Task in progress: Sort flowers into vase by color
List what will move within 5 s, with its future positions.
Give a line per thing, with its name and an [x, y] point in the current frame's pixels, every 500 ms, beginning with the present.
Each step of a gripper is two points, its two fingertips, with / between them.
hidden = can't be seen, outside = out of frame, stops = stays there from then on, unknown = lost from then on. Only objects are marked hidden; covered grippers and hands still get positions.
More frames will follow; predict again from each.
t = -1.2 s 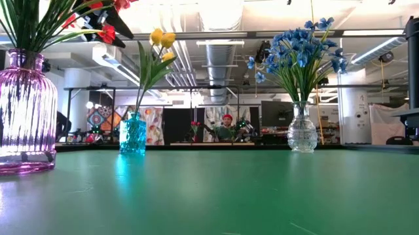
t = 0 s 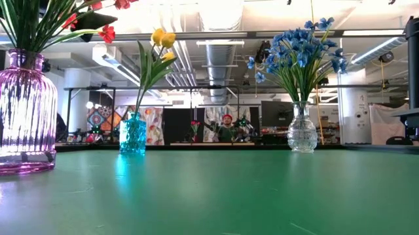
red flower with green stem: [58, 31] [58, 31] [58, 31] [59, 32] [60, 33] [63, 40] [66, 47] [68, 55] [69, 62] [69, 67] [69, 69]
robot's left gripper: [117, 17]/outside outside outside [93, 17]/outside [94, 26]/[71, 13] [94, 30]/[84, 25] [94, 56]/[94, 56] [97, 60]/[97, 60] [101, 70]/[101, 70] [102, 79]/[102, 79] [102, 85]/[102, 85]
robot's right gripper: outside outside outside outside/[294, 9] outside outside/[328, 3] [331, 22]/[321, 36] [326, 38]/[319, 49] [324, 47]/[318, 57] [324, 50]/[318, 61] [324, 50]/[318, 61]

